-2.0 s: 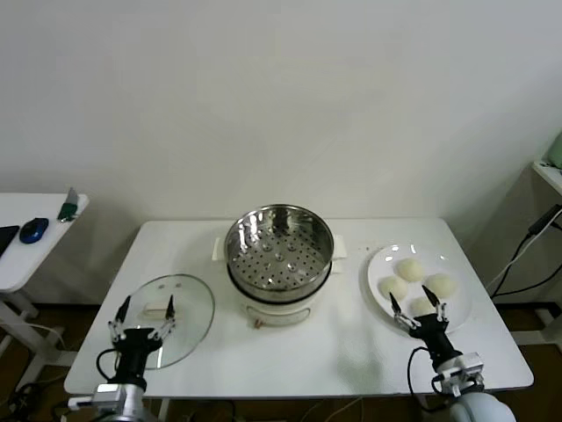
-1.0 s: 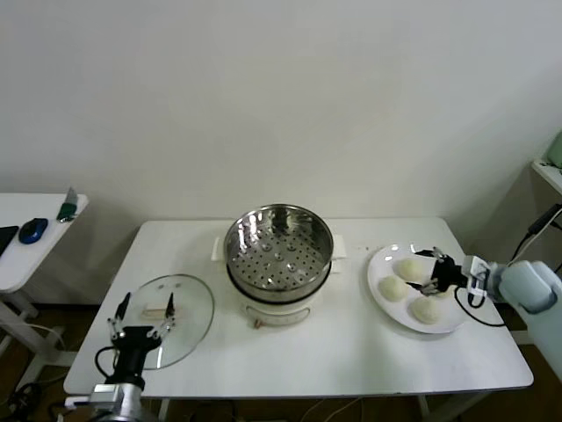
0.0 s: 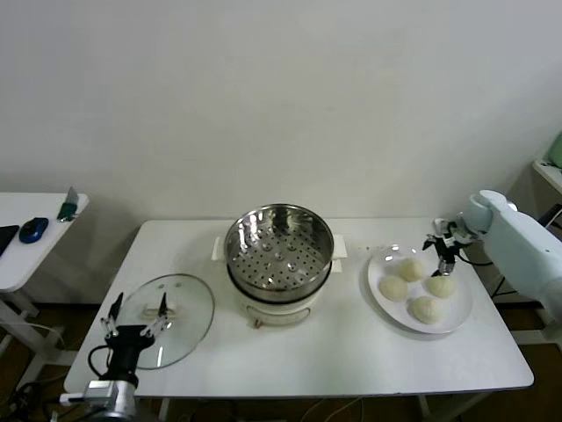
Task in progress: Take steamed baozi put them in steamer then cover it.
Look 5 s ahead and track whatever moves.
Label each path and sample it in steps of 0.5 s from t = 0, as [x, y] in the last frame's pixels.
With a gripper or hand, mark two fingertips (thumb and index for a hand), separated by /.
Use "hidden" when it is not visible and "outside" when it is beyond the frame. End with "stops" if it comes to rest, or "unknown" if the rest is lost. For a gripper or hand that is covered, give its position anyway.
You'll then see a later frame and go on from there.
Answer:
white baozi: [410, 269] [410, 269] [410, 269] [408, 264] [401, 240] [348, 203] [296, 209] [279, 227] [281, 235] stops
blue computer mouse: [33, 230] [33, 230] [33, 230] [33, 229] hidden [9, 200] [9, 207] stops
human hand: outside [27, 217]/[32, 209] [35, 235]/[41, 215] [37, 243]/[46, 211] outside [11, 211]/[22, 187] [6, 221]/[21, 195] [5, 224]/[13, 196] [12, 201]/[19, 185] [57, 219]/[69, 204] [38, 230]/[49, 214]
robot's right gripper: [423, 250]/[431, 276] [411, 253]/[419, 279] [409, 256]/[417, 281] [409, 256]/[416, 277] [396, 229]/[408, 249] [336, 189]/[356, 205] [280, 203]/[305, 212] [269, 224]/[294, 228] [268, 231]/[298, 234] [270, 214]/[300, 221] [329, 203]/[352, 227]

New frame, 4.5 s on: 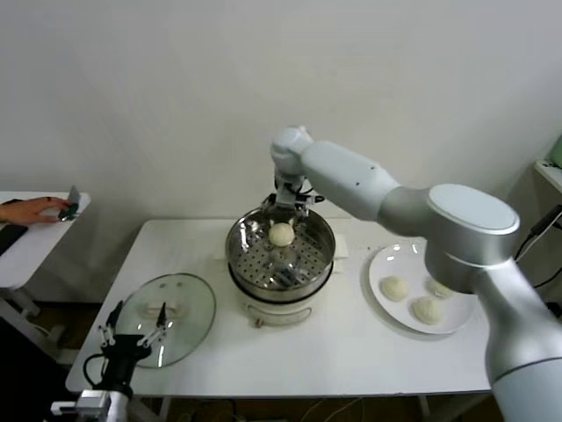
white baozi: [393, 288] [393, 288] [393, 288] [393, 288] [393, 288] [392, 284] [389, 264] [361, 223] [315, 215] [269, 239] [255, 256]
blue computer mouse: [10, 209] [10, 209] [10, 209] [12, 204] [16, 198] [17, 193] [12, 193] [4, 248] hidden hidden hidden
human hand: [57, 219]/[69, 204] [38, 230]/[49, 214] [20, 240]/[29, 223] [16, 228]/[25, 210] [16, 209]/[25, 192] [16, 197]/[25, 180] [12, 208]/[25, 193] [6, 262]/[18, 253] outside outside outside
robot's left gripper: [121, 301]/[163, 302] [124, 298]/[166, 300] [122, 300]/[165, 301] [120, 301]/[163, 302] [120, 302]/[163, 303] [120, 302]/[163, 302] [121, 302]/[164, 304] [131, 301]/[173, 303] [138, 301]/[180, 304] [134, 305]/[177, 309] [132, 306]/[176, 310]
robot's right gripper: [270, 214]/[300, 221] [329, 203]/[352, 227] [391, 245]/[404, 273] [399, 271]/[409, 299] [395, 273]/[403, 299] [391, 276]/[399, 299] [390, 266]/[396, 288] [366, 204]/[370, 227] [302, 192]/[306, 216] [263, 227]/[268, 250] [256, 245]/[261, 268]

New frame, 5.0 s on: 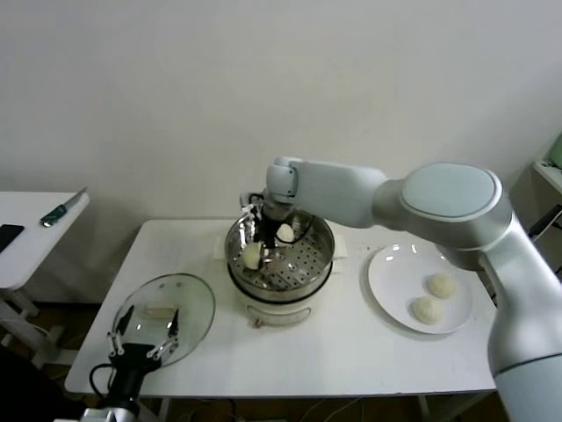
white baozi: [426, 309] [426, 309] [426, 309] [426, 309] [426, 309] [426, 309] [426, 309] [423, 307] [406, 276] [357, 229] [306, 245]
robot's right gripper: [256, 245]/[261, 268] [258, 241]/[264, 267] [306, 211]/[316, 238] [393, 237]/[406, 265] [424, 280]/[439, 309] [422, 292]/[437, 320] [421, 297]/[435, 324] [419, 296]/[431, 319] [403, 262]/[420, 283] [343, 226]/[370, 237] [292, 247]/[321, 248]

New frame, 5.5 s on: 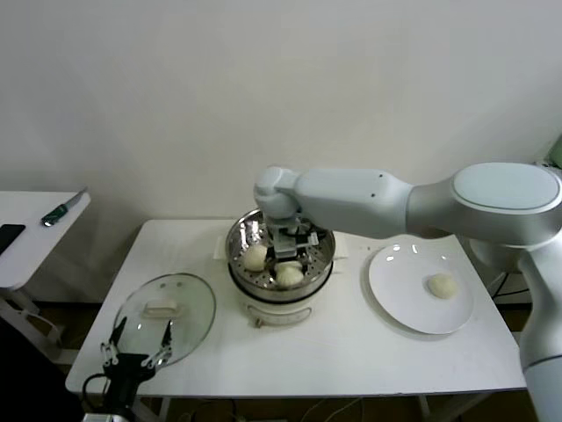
white baozi: [441, 285] [441, 285] [441, 285] [441, 285] [441, 285] [441, 285] [441, 285] [441, 285] [439, 273] [401, 258] [354, 244]
robot's left gripper: [125, 317]/[169, 320] [127, 317]/[170, 320] [125, 318]/[168, 321] [127, 314]/[170, 317] [128, 315]/[172, 318] [128, 316]/[171, 320] [129, 317]/[172, 321] [128, 318]/[171, 322] [129, 317]/[172, 320] [142, 312]/[184, 316] [151, 314]/[193, 320]
robot's right gripper: [277, 277]/[306, 275] [270, 282]/[303, 278] [280, 252]/[315, 252] [352, 222]/[378, 244] [420, 255]/[436, 283] [442, 268]/[455, 295] [440, 270]/[451, 297] [438, 274]/[448, 297] [439, 268]/[447, 288] [398, 210]/[402, 231] [338, 199]/[341, 221]

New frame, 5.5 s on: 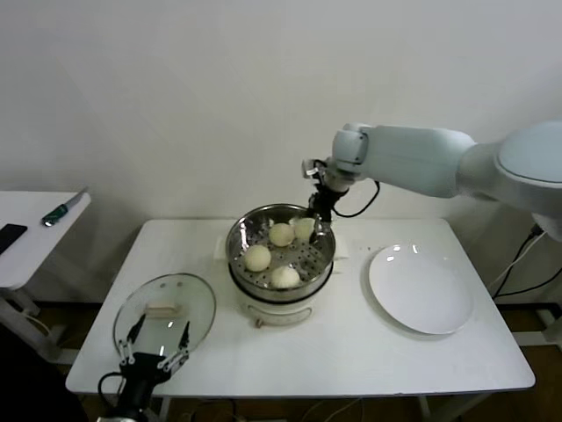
white baozi: [306, 229] [309, 251] stops
robot's left gripper: [145, 314]/[187, 321] [145, 309]/[187, 316] [144, 309]/[187, 315] [142, 307]/[185, 313] [135, 301]/[178, 308] [133, 296]/[176, 305] [125, 293]/[165, 307] [140, 295]/[161, 316] [153, 297]/[163, 319] [156, 289]/[163, 310] [159, 280]/[165, 300]
robot's right gripper: [309, 221]/[313, 242] [311, 241]/[316, 262] [311, 237]/[317, 263] [310, 221]/[316, 247] [313, 188]/[310, 218] [346, 181]/[326, 204] [389, 205]/[361, 218] [429, 246]/[398, 254] [438, 268]/[406, 276] [437, 276]/[406, 285] [435, 282]/[404, 292]

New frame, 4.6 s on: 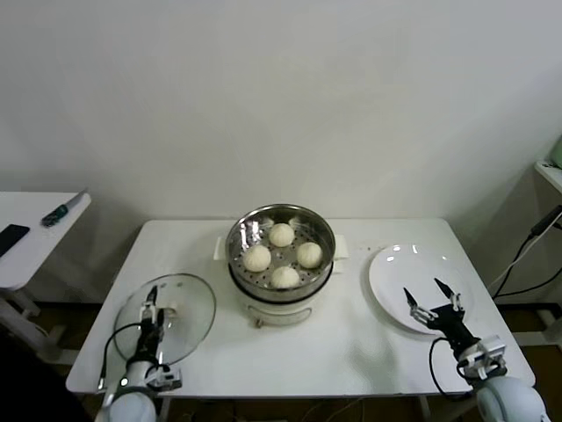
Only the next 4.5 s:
round glass lid: [164, 321] [164, 321] [164, 321] [157, 318] [140, 295] [131, 270] [180, 256] [229, 246] [264, 245] [279, 247]
robot's left gripper: [157, 287]/[164, 308] [160, 279]/[166, 299] [163, 283]/[166, 294] [161, 287]/[161, 289] [140, 269]/[141, 271] [123, 231]/[124, 233] [177, 218]/[178, 221] [229, 206]/[230, 208] [266, 208]/[267, 210] [279, 209]/[279, 212]
robot's right gripper: [436, 278]/[405, 286] [435, 284]/[403, 293] [431, 287]/[400, 296] [431, 287]/[400, 296] [432, 282]/[401, 292] [428, 274]/[398, 285] [425, 270]/[395, 281] [433, 273]/[403, 284] [437, 274]/[406, 285] [438, 275]/[407, 285]

